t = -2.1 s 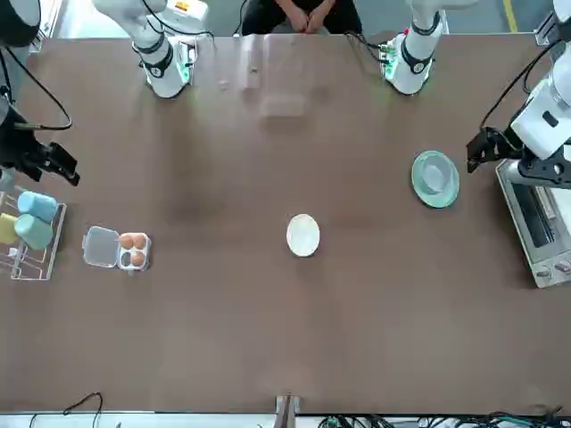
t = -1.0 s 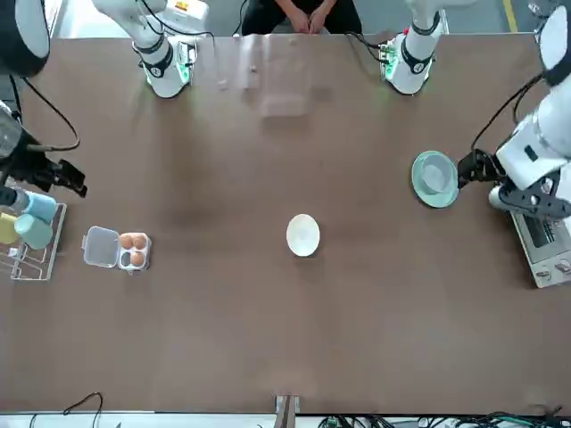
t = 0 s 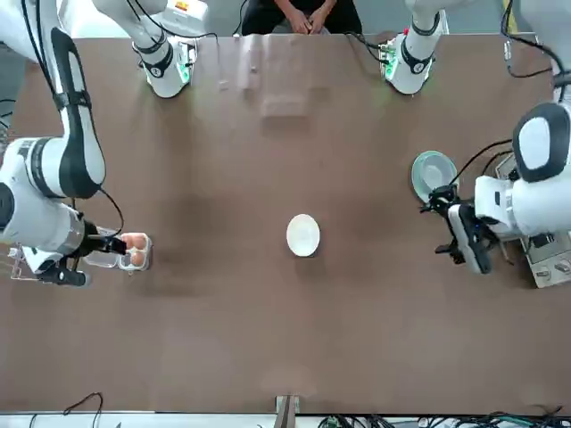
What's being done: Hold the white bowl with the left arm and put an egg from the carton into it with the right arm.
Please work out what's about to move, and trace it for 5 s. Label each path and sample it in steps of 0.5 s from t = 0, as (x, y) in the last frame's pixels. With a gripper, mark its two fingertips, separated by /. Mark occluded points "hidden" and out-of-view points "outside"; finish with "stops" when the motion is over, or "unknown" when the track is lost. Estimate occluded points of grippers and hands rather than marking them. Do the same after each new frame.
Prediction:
left gripper: (124, 254)/(126, 247) (128, 272)/(130, 265) (141, 273)/(143, 264) (147, 263)/(149, 254) (144, 260)/(146, 252) (144, 261)/(146, 252) (144, 262)/(146, 252) (144, 262)/(146, 252) (140, 266)/(147, 254) stops
right gripper: (435, 251)/(420, 210) (412, 271)/(405, 227) (377, 270)/(377, 231) (349, 267)/(352, 233) (338, 262)/(342, 228) (329, 259)/(333, 225) (320, 257)/(325, 222) (312, 255)/(317, 220) (309, 255)/(315, 220) stops

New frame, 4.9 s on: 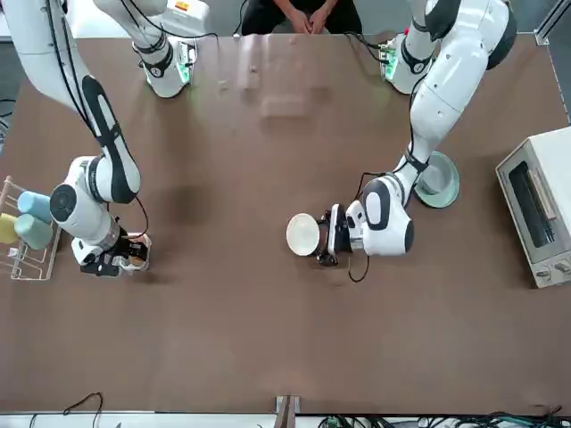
brown egg: (137, 259) (137, 259) (137, 259) (137, 259) (136, 260) (131, 263) (180, 259) (237, 242) (277, 232) (294, 232) (302, 235)
left gripper: (137, 268)/(146, 257) (136, 268)/(145, 258) (135, 267)/(145, 259) (134, 267)/(144, 260) (133, 267)/(143, 261) (128, 269)/(139, 263) (177, 263)/(188, 259) (232, 245)/(244, 242) (272, 235)/(284, 231) (288, 234)/(301, 230) (286, 234)/(301, 232)

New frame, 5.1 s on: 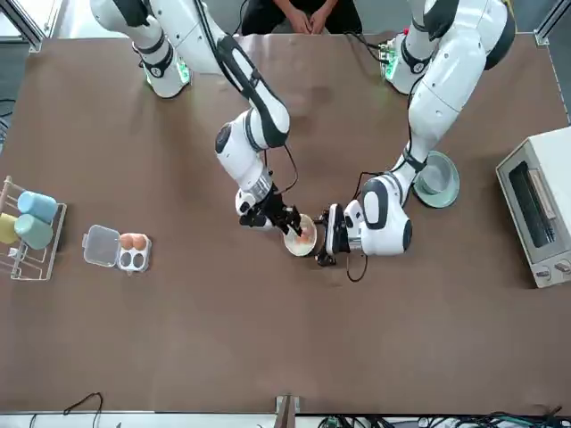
left gripper: (285, 234)/(301, 233) (253, 251)/(269, 251) (197, 257)/(218, 252) (168, 248)/(192, 239) (126, 238)/(150, 228) (79, 206)/(109, 201) (61, 190)/(95, 188) (56, 184)/(91, 183) stops
right gripper: (306, 254)/(311, 222) (308, 255)/(313, 223) (319, 264)/(322, 230) (347, 277)/(349, 242) (395, 283)/(396, 244) (434, 279)/(425, 236) (470, 269)/(450, 226) (484, 257)/(456, 214) (478, 237)/(459, 206) (468, 215)/(461, 198) (467, 205)/(465, 194)

